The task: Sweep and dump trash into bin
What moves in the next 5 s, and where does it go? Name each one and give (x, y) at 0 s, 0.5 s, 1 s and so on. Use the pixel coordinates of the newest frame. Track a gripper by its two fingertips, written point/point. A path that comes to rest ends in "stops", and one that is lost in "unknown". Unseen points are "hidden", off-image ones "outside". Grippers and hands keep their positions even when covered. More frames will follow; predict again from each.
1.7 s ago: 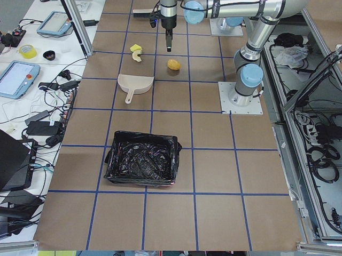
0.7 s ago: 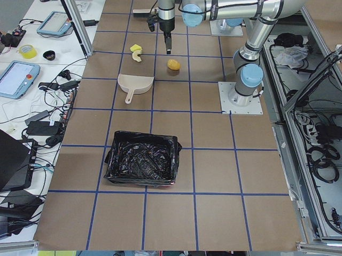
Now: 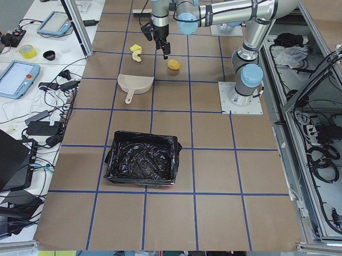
beige dustpan: (135, 86) (135, 86) (135, 86) (135, 86) (135, 86) (135, 86) (135, 86) (135, 86) (134, 82) (133, 78) (133, 73)
robot's left gripper: (165, 59)/(159, 50) (158, 61)/(146, 53) (156, 70)/(143, 64) (152, 82)/(139, 78) (138, 89)/(124, 87) (133, 97)/(119, 95) (136, 100)/(122, 99) (135, 100)/(126, 99) (131, 98)/(126, 98) (130, 95)/(125, 95) (130, 84)/(125, 84)
robot's right gripper: (162, 0)/outside (162, 0)/outside outside outside outside (163, 1)/outside (161, 8)/(160, 1) (162, 12)/(161, 6) (161, 14)/(161, 8) stops

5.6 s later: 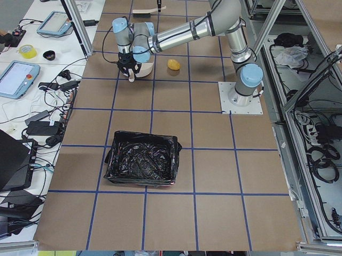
beige dustpan: (137, 69) (137, 69) (138, 69) (138, 69) (138, 69) (138, 68) (138, 66) (138, 64) (138, 61) (138, 58) (140, 58)
beige brush with black bristles: (146, 12) (145, 9) (142, 12) (140, 18) (140, 27) hidden hidden hidden hidden (141, 31) (145, 32)
robot's left gripper: (135, 79)/(130, 79) (136, 80)/(131, 80) (137, 79)/(132, 79) (137, 79)/(132, 79) (137, 79)/(132, 79) (137, 78)/(132, 79) (137, 77)/(132, 77) (137, 75)/(133, 75) (137, 73)/(132, 72) (136, 69)/(131, 69) (136, 70)/(131, 70)
robot's right gripper: (159, 13)/(159, 11) (157, 10)/(157, 8) (154, 12)/(154, 10) (152, 20)/(152, 17) (150, 31)/(150, 28) (152, 41)/(153, 39) (156, 49)/(157, 47) (159, 54)/(159, 52) (158, 52)/(158, 50) (153, 38)/(153, 36) (150, 32)/(151, 30)

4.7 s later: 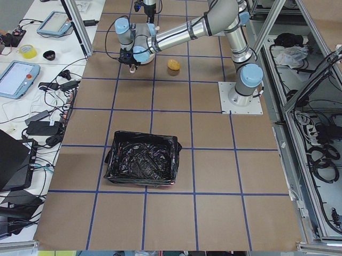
beige dustpan: (138, 57) (142, 59) (145, 62) (150, 66) (158, 72) (166, 77) (170, 78) (170, 74) (165, 67) (160, 61) (155, 59)
beige brush with black bristles: (141, 31) (148, 33) (155, 35) (162, 37) (167, 43) (172, 49) (174, 54) (173, 59) (174, 57) (174, 52) (172, 44)
yellow sponge: hidden hidden hidden (146, 56) (151, 63) (157, 70) (160, 72) (160, 67) hidden hidden hidden
orange-yellow potato-like lump: (174, 65) (174, 65) (174, 65) (174, 65) hidden hidden hidden hidden hidden (165, 56) (162, 57)
robot's left gripper: (136, 69)/(131, 69) (135, 71)/(130, 70) (139, 73)/(134, 73) (151, 83)/(145, 83) (160, 95)/(155, 96) (173, 97)/(167, 98) (175, 88)/(170, 88) (174, 84)/(169, 85) (167, 78)/(162, 78) (161, 72)/(156, 72) (160, 70)/(155, 70)
robot's right gripper: (151, 34)/(152, 32) (151, 31)/(152, 29) (159, 28)/(160, 26) (175, 41)/(175, 38) (186, 48)/(186, 46) (188, 52)/(189, 49) (189, 56)/(190, 53) (190, 62)/(191, 60) (188, 60)/(188, 58) (188, 49)/(188, 47) (190, 40)/(190, 37)

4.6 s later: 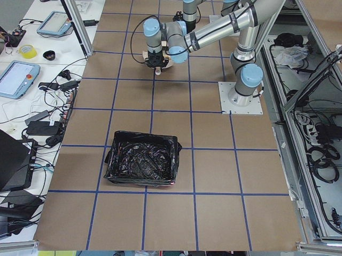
beige dustpan: (159, 60) (155, 59) (151, 58) (147, 63) (145, 74) (145, 88) (144, 103) (141, 124) (138, 144) (136, 156) (131, 167)
beige brush with black bristles: (174, 52) (172, 43) (169, 34) (160, 24) (151, 14) (149, 7) (147, 1) (146, 3) (146, 6) (146, 8) (146, 10)
orange-yellow potato-like lump: (165, 56) (162, 57) (159, 58) (155, 63) (154, 75) (155, 89) (156, 104) (153, 126) (151, 146) (151, 155) (150, 163)
robot's left gripper: (161, 71)/(156, 71) (160, 70)/(155, 70) (156, 71)/(150, 71) (152, 79)/(146, 79) (147, 91)/(141, 91) (145, 110)/(139, 111) (150, 126)/(143, 126) (149, 147)/(141, 148) (146, 172)/(138, 172) (145, 184)/(137, 185) (136, 197)/(127, 197)
robot's right gripper: (188, 48)/(189, 45) (190, 39)/(190, 36) (186, 35)/(186, 32) (174, 26)/(174, 23) (163, 11)/(163, 9) (159, 1)/outside outside (158, 1)/outside (159, 6)/(159, 4) (159, 9)/(159, 7) (158, 10)/(158, 8)

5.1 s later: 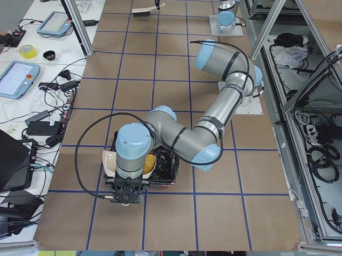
beige dustpan: (129, 169) (126, 168) (124, 168) (125, 154) (126, 138) (125, 119) (123, 105) (121, 92) (126, 85) (130, 84) (133, 85)
orange-yellow potato-like lump: (148, 164) (149, 156) (151, 148) stops
robot's left gripper: (132, 195)/(123, 195) (117, 181)/(108, 179) (117, 180)/(108, 178) (122, 168)/(113, 166) (120, 149)/(111, 147) (117, 131)/(109, 129) (116, 113)/(109, 113) (116, 103)/(110, 104) (122, 98)/(117, 99) (127, 97)/(122, 97) (131, 99)/(126, 99)
robot's right gripper: (158, 10)/(158, 8) (158, 11)/(159, 9) (159, 11)/(159, 9) (159, 12)/(159, 9) (158, 12)/(159, 8) (156, 10)/(157, 4) (153, 5)/outside outside outside outside outside

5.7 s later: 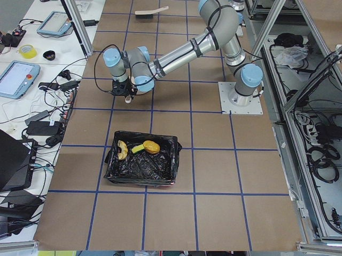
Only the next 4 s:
robot's left gripper: (132, 99)/(127, 99) (132, 99)/(126, 98) (131, 97)/(122, 97) (128, 92)/(114, 91) (129, 80)/(115, 74) (132, 67)/(122, 58) (134, 56)/(128, 45) (143, 50)/(141, 40) (154, 45)/(152, 34)

